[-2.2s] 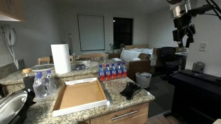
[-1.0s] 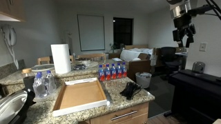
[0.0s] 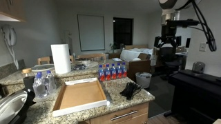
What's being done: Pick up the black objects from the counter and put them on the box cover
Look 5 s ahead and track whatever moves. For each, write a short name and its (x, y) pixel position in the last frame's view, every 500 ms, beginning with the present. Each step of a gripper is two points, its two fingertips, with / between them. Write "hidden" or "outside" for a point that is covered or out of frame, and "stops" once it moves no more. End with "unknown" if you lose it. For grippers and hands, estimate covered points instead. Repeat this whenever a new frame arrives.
gripper: (173, 54)/(160, 54) (157, 60)/(143, 60) (157, 60)/(144, 60) (150, 63)/(138, 62) (136, 73)/(126, 70) (134, 75)/(124, 72) (133, 80)/(123, 77) (135, 89)/(125, 85) (135, 93)/(125, 90) (131, 93)/(121, 90) (131, 96)/(124, 94)

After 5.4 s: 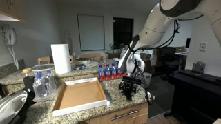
bundle of black zip ties: (129, 91) (128, 91) (126, 89) (124, 86) (122, 84) (120, 83) (116, 81) (108, 80) (98, 80) (91, 84) (85, 90)
small bunch of black zip ties: (128, 91) (127, 91) (126, 90) (124, 89) stops
gripper: (128, 96)/(124, 95) (125, 94)/(124, 94) (124, 91)/(123, 91) (121, 88)/(120, 88) (120, 86)/(119, 85) (118, 85)/(117, 85) (115, 84)/(114, 84) (108, 84)/(107, 84) (98, 82)/(97, 82) (88, 86)/(87, 86) (85, 91)/(84, 91)

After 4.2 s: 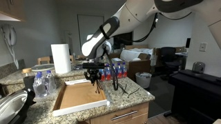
bundle of black zip ties: (94, 80) (88, 86) (85, 90) (85, 91) stops
gripper: (94, 83)/(93, 83) (85, 89)/(84, 89) (85, 92)/(84, 92) (85, 92)/(83, 92) (87, 91)/(80, 91) (90, 90)/(79, 91) (89, 90)/(78, 91) (88, 91)/(77, 92) stops

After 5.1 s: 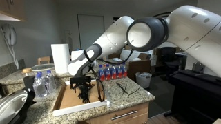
gripper: (87, 91)/(76, 92) (87, 91)/(76, 92) (87, 91)/(76, 92) (87, 91)/(76, 92) (86, 90)/(74, 91) (84, 81)/(73, 82) (92, 71)/(81, 72) (106, 67)/(96, 68) (120, 71)/(109, 72) (128, 79)/(118, 79) (133, 83)/(123, 82)

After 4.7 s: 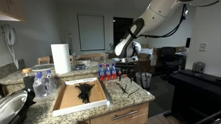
small bunch of black zip ties: (123, 89) (123, 89) (123, 89) (123, 89) (123, 89) (123, 89) (123, 89) (122, 88) (120, 87) (118, 84) (114, 78)
single black zip tie: (125, 90) (125, 90) (125, 90) (125, 90) (125, 90) (125, 90) (124, 89) (122, 89) (120, 88) (118, 86) (115, 85)
gripper: (131, 82)/(121, 81) (134, 82)/(125, 81) (132, 83)/(123, 81) (132, 84)/(123, 82) (129, 85)/(120, 84) (126, 87)/(117, 86) (125, 87)/(118, 87) (122, 86)/(120, 86) (121, 86)/(121, 86) (118, 83)/(118, 83) (115, 75)/(115, 75)

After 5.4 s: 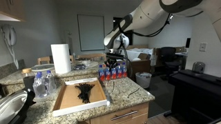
small bunch of black zip ties: (110, 73) (99, 73) (88, 73) (87, 88) (88, 94) stops
gripper: (110, 72)/(109, 72) (98, 68)/(97, 68) (88, 69)/(87, 69) (87, 74)/(84, 74) (88, 73)/(81, 73) (89, 70)/(80, 67) (99, 66)/(90, 63) (116, 63)/(107, 62) (131, 71)/(121, 71) (135, 82)/(125, 81) (138, 89)/(128, 86)

